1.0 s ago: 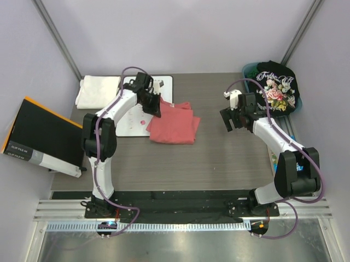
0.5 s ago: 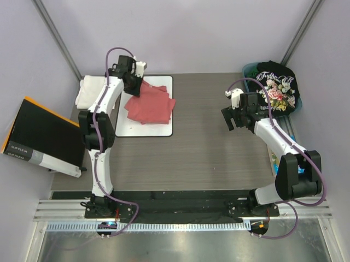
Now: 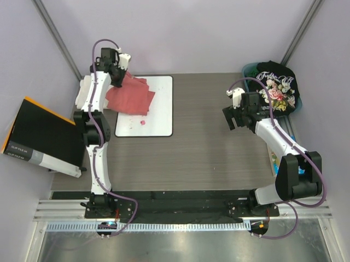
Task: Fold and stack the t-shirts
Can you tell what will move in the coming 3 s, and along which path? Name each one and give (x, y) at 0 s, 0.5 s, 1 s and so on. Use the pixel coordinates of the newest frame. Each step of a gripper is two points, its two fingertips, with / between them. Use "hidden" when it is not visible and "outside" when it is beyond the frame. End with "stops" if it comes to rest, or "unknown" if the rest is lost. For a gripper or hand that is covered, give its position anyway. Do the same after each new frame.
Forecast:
folded red t-shirt: (130, 96) (106, 90) (104, 90) (102, 90) stops
robot's left gripper: (120, 86)/(120, 86) (97, 78)/(97, 78) (92, 76)/(92, 76) (85, 75)/(86, 75) (74, 78)/(89, 86) (78, 83)/(94, 91) (115, 82)/(133, 89)

